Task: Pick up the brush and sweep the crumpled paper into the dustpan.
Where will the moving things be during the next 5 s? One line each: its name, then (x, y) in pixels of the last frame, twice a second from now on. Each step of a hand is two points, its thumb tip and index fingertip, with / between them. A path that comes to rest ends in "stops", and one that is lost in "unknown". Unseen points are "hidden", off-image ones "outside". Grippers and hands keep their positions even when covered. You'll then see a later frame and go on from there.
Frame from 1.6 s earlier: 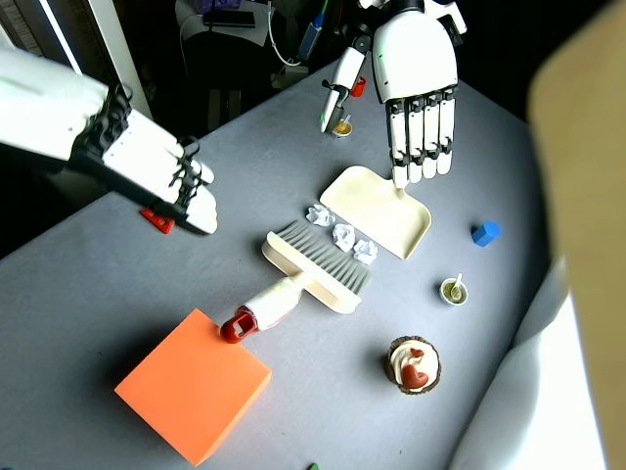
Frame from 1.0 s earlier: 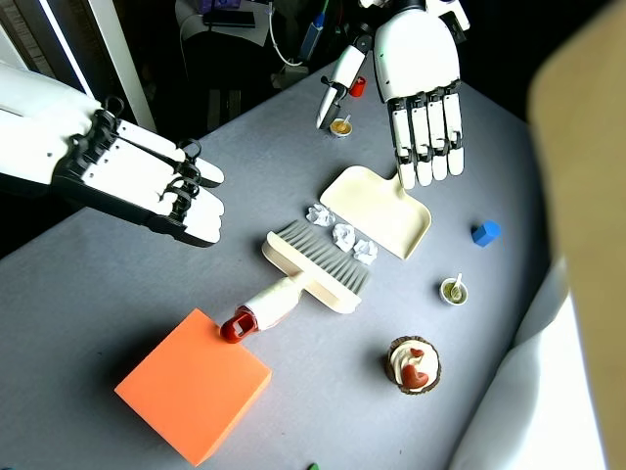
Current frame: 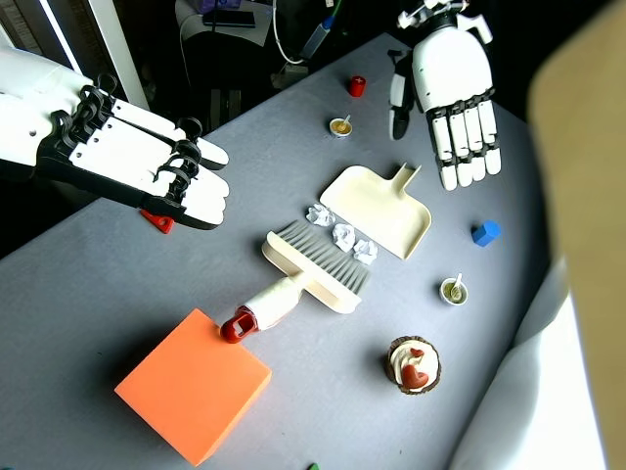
cream dustpan: (378, 209) (378, 209) (378, 209) (377, 208) (373, 203) (369, 198) (364, 196) (374, 196) (388, 202) (390, 212) (387, 220)
left robot hand: (10, 184)/(214, 222) (10, 185)/(213, 224) (10, 186)/(213, 226) (10, 188)/(211, 229) (12, 187)/(212, 232) (14, 186)/(213, 235) (24, 186)/(217, 241) (101, 208)/(241, 235) (164, 232)/(276, 226) (194, 241)/(304, 222) (216, 244)/(308, 242)
right robot hand: (396, 138)/(450, 188) (391, 148)/(443, 193) (386, 158)/(436, 198) (385, 162)/(430, 198) (389, 164)/(425, 195) (393, 165)/(421, 191) (394, 167)/(418, 190) (406, 165)/(430, 188) (421, 170)/(446, 192) (424, 179)/(449, 201) (422, 186)/(446, 208)

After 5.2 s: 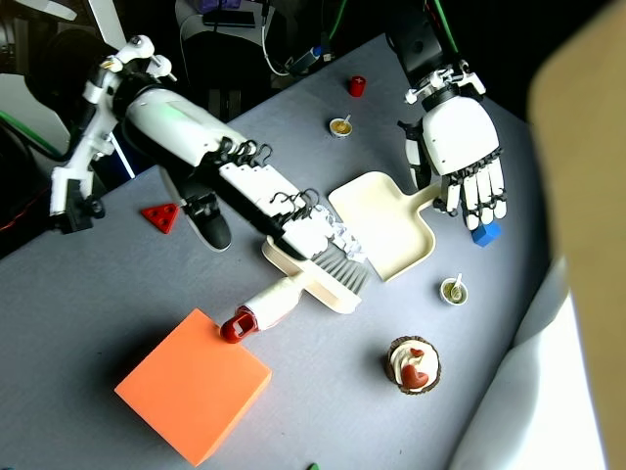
cream brush with red-tipped handle: (301, 277) (301, 277) (301, 277) (301, 277) (301, 277) (301, 277) (298, 275) (288, 269) (282, 269) (286, 258) (301, 230)
left robot hand: (223, 245)/(304, 256) (234, 254)/(309, 281) (239, 269)/(313, 305) (247, 288)/(316, 337) (248, 304)/(317, 356) (250, 311)/(313, 361) (250, 319)/(291, 360) (241, 326)/(245, 333) (240, 332)/(229, 320) (257, 317)/(257, 292) (286, 280)/(298, 237)

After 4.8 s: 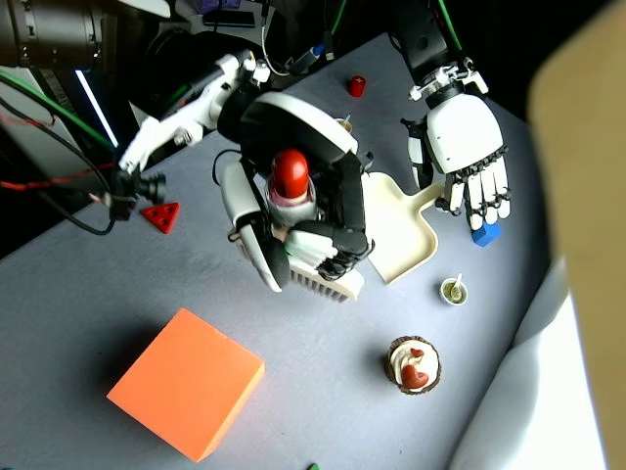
cream brush with red-tipped handle: (295, 235) (309, 224) (323, 216) (342, 217) (363, 213) (383, 210) (397, 197) (390, 191) (354, 204) (350, 208) (377, 193)
left robot hand: (278, 288)/(291, 243) (299, 269)/(310, 229) (320, 255)/(329, 218) (339, 254)/(349, 218) (366, 249)/(376, 215) (390, 246)/(398, 212) (407, 233)/(414, 197) (398, 229)/(406, 193) (355, 243)/(365, 209) (351, 239)/(360, 205) (385, 221)/(392, 189)

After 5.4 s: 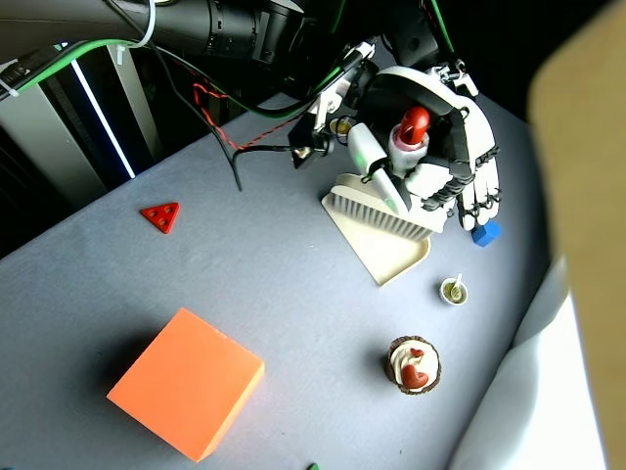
cream brush with red-tipped handle: (392, 183) (407, 199) (374, 208) (359, 205) (351, 203) (370, 200) (385, 195) (396, 187) (401, 185) (394, 190) (378, 205)
left robot hand: (405, 213)/(410, 180) (417, 231)/(423, 195) (377, 248)/(384, 208) (365, 241)/(371, 203) (359, 234)/(365, 198) (377, 229)/(384, 195) (391, 224)/(398, 190) (403, 215)/(410, 183) (410, 212)/(416, 181) (403, 219)/(409, 183) (383, 246)/(389, 207)

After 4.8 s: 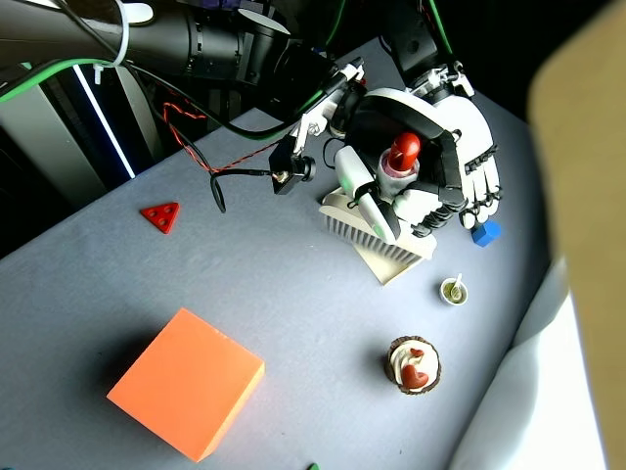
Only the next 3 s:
cream brush with red-tipped handle: (385, 207) (367, 203) (313, 201) (295, 166) (292, 220) (296, 285) (298, 336)
left robot hand: (392, 242)/(397, 204) (370, 252)/(377, 212) (297, 272)/(308, 236) (293, 227)/(300, 212) (275, 232)/(313, 227) (225, 215)/(311, 245) (186, 201)/(309, 259)
right robot hand: (417, 187)/(443, 211) (418, 188)/(444, 211) (418, 188)/(444, 211) (412, 190)/(454, 228) (413, 190)/(457, 230) (420, 186)/(468, 230) (426, 183)/(477, 229)

